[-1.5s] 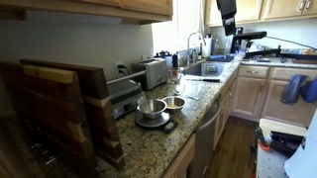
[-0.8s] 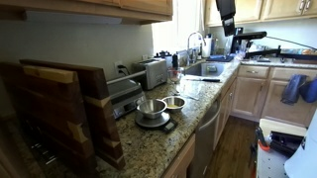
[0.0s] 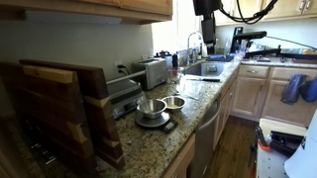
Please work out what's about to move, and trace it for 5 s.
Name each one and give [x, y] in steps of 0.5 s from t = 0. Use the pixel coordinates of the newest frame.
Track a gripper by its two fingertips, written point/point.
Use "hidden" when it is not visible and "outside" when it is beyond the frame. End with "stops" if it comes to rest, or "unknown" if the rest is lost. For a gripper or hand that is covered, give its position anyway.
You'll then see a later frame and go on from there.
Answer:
gripper: [212, 46]/[210, 54] [210, 59]/[208, 68] [211, 62]/[208, 71] [211, 62]/[209, 70] [206, 68]/[203, 75] [200, 76]/[196, 84] [199, 76]/[195, 84] [193, 80]/[187, 86] [190, 85]/[183, 91] [187, 88]/[181, 93] [186, 91]/[180, 95]

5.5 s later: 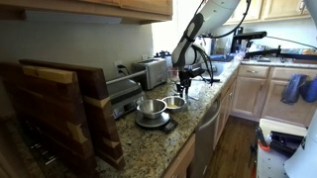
metal spoon: [185, 95] [185, 96] [186, 95] [185, 90] [185, 87] [184, 90] [184, 93] [185, 94] [186, 94] stops
gripper: [187, 93]/[182, 96] [185, 95]/[183, 95] [185, 95]/[185, 96] [185, 90]/[185, 91] [186, 86]/[186, 86] [186, 90]/[186, 90] [184, 93]/[184, 93] [185, 94]/[185, 94] [190, 93]/[190, 94] [192, 91]/[193, 91] [189, 92]/[190, 92]

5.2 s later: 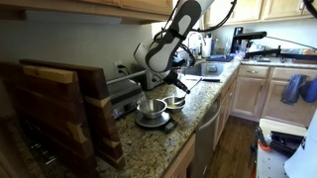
metal spoon: [188, 92] [186, 92] [184, 91] [184, 93] [184, 94] [183, 97] stops
gripper: [188, 92]/[189, 92] [186, 92]/[186, 93] [184, 92]/[185, 92] [184, 93]/[185, 94] [184, 94]/[184, 95] [184, 98]/[184, 98] [183, 100]/[183, 101] [181, 101]/[182, 101] [181, 101]/[182, 101] [184, 100]/[185, 100] [183, 98]/[184, 98]

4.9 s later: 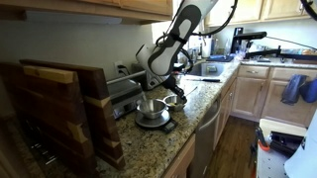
metal spoon: [183, 98] [181, 98] [180, 99] [180, 98] [180, 96] [181, 96] [181, 93] [179, 87] [173, 88] [168, 91] [164, 94]
yellow food pieces: [172, 104] [170, 105] [169, 105] [169, 104] [170, 102] [170, 100] [169, 97] [166, 92] [160, 94] [156, 98] [153, 103]
gripper: [184, 98]/[184, 98] [182, 99]/[183, 99] [180, 99]/[181, 100] [179, 98]/[180, 99] [180, 96]/[181, 96] [183, 96]/[183, 96] [182, 92]/[183, 93] [179, 87]/[180, 87] [174, 87]/[174, 88] [167, 93]/[168, 93] [164, 95]/[165, 95]

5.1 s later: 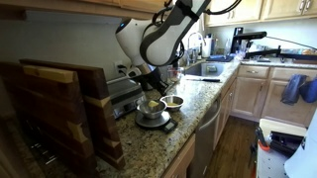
metal spoon: [163, 94] [160, 93] [159, 92] [165, 95] [165, 94] [163, 93] [161, 91] [160, 89] [159, 88] [160, 87] [164, 88]
yellow food pieces: [153, 104] [150, 104] [148, 103] [152, 104] [151, 103] [149, 102] [146, 100] [149, 109] [150, 112] stops
gripper: [163, 95]/[164, 95] [158, 93]/[159, 94] [157, 93]/[158, 93] [160, 93]/[161, 94] [163, 92]/[164, 93] [159, 89]/[160, 90] [153, 86]/[153, 87] [151, 85]/[151, 86] [150, 82]/[151, 83] [151, 81]/[152, 82] [157, 84]/[157, 85]

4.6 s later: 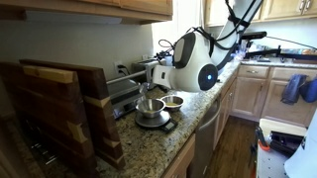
metal spoon: [160, 87] [165, 88] [170, 89] [172, 85] [173, 82] [177, 81] [178, 86] [180, 90] [182, 94] [184, 95] [186, 96]
gripper: [152, 81]/[153, 82] [157, 85]/[158, 86] [164, 87]/[165, 87] [169, 86]/[169, 87] [172, 82]/[172, 82] [177, 79]/[177, 80] [179, 83]/[179, 83] [179, 88]/[179, 89] [181, 93]/[181, 94] [184, 94]/[183, 95] [186, 95]/[186, 96]

